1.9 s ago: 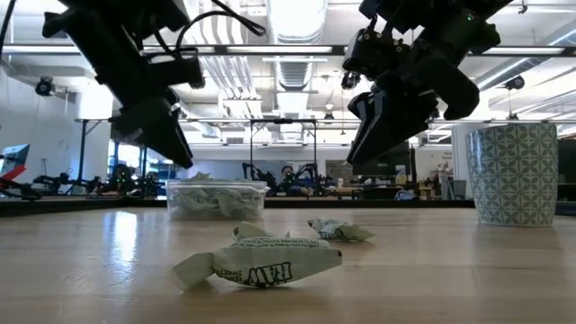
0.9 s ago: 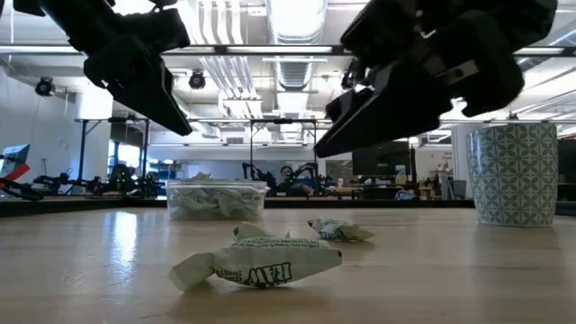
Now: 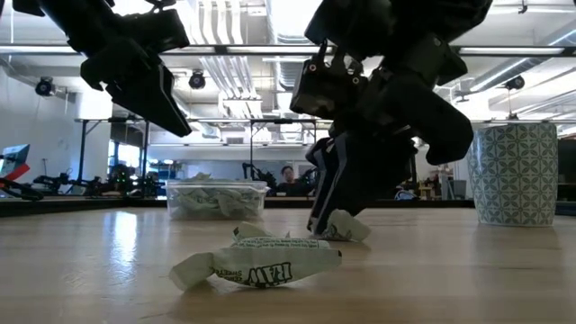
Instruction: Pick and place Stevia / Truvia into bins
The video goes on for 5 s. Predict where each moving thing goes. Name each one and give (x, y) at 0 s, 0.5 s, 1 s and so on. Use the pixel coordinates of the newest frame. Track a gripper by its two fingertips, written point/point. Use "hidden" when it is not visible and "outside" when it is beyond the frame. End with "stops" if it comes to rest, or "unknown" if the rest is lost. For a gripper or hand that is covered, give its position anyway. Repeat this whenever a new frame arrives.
small crumpled green stevia packet: (340, 227) (313, 211) (246, 149) (247, 161) (249, 173) (248, 177) (246, 175) (247, 177) (249, 181) stops
robot's left gripper: (187, 130)/(184, 132) (181, 132)/(177, 133) (153, 139)/(145, 140) (151, 140)/(142, 141) (150, 140)/(141, 141) (150, 140)/(142, 141) (151, 139)/(142, 140) (150, 139)/(142, 140) (151, 138)/(143, 138) (151, 138)/(143, 138) (188, 116)/(172, 112)
robot's right gripper: (324, 238)/(316, 236) (299, 208)/(299, 208) (245, 145)/(245, 144) (244, 155)/(244, 155) (245, 169)/(245, 169) (249, 174)/(249, 174) (240, 161)/(243, 158) (243, 170)/(244, 168) (243, 186)/(244, 184) (240, 173)/(243, 171) (283, 124)/(280, 126)

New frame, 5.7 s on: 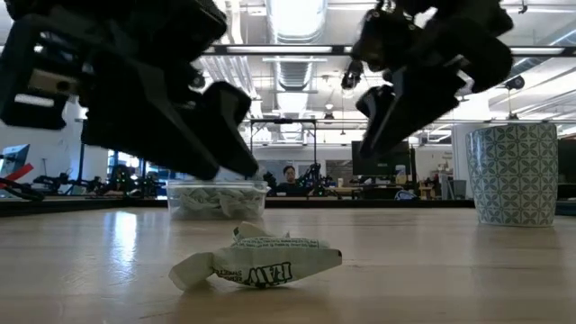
crumpled green stevia packet: (259, 237) (252, 208) (245, 179) (225, 121) (227, 142) (231, 176) stops
robot's left gripper: (247, 171)/(215, 174) (250, 225)/(221, 236) (241, 231)/(239, 232) (219, 135)/(219, 136) (217, 158)/(217, 159) (220, 161)/(218, 169) (200, 116)/(199, 121) (156, 112)/(147, 114) (154, 108)/(144, 109) stops
robot's right gripper: (373, 153)/(362, 157) (374, 148)/(364, 152) (371, 145)/(362, 149) (363, 134)/(353, 139) (360, 130)/(351, 136) (360, 131)/(351, 135) (338, 119)/(322, 127) (286, 124)/(258, 142) (272, 202)/(241, 218) (283, 240)/(257, 247) (273, 245)/(270, 246)

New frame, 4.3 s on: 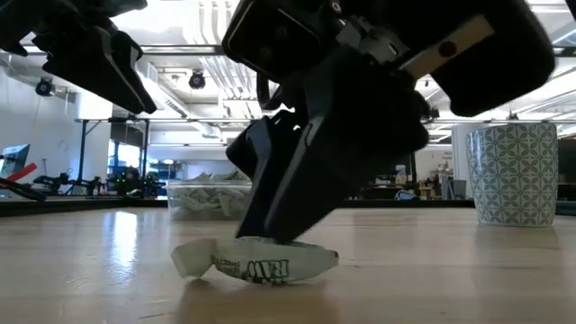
green stevia packet with RAW logo: (256, 260) (260, 258) (264, 257) (228, 154) (225, 143) (230, 157) (230, 166) (230, 175) stops
robot's left gripper: (152, 108)/(143, 108) (152, 108)/(143, 109) (152, 109)/(143, 109) (152, 109)/(142, 109) (148, 112)/(138, 113) (148, 111)/(138, 113) (149, 110)/(139, 111) (149, 110)/(140, 111) (153, 107)/(143, 107) (190, 55)/(196, 59) (214, 18)/(213, 15)
robot's right gripper: (277, 233)/(251, 241) (278, 243)/(263, 247) (277, 244)/(277, 244) (230, 132)/(230, 132) (234, 143)/(234, 143) (234, 152)/(234, 152) (235, 170)/(235, 170) (239, 174)/(239, 173) (228, 154)/(230, 150) (271, 69)/(269, 69) (351, 41)/(347, 44)

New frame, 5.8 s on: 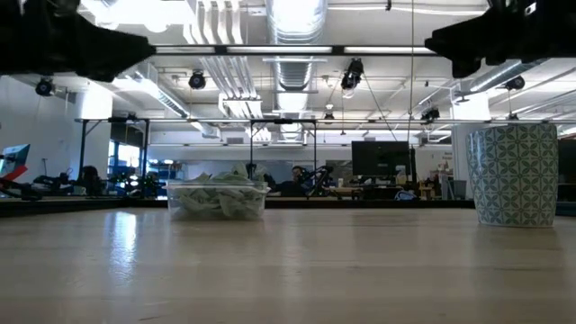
robot's left gripper: (155, 51)/(148, 46) (139, 37)/(130, 31) (139, 32)/(128, 26) (146, 48)/(136, 41) (143, 63)/(128, 57) (143, 72)/(128, 67) (142, 74)/(126, 70) (141, 88)/(124, 85) (142, 83)/(126, 80) stops
robot's right gripper: (429, 37)/(423, 44) (447, 27)/(438, 33) (457, 31)/(449, 37) (458, 42)/(450, 47) (457, 51)/(451, 55) (460, 59)/(453, 64) (476, 53)/(468, 58) (475, 73)/(466, 77) stops

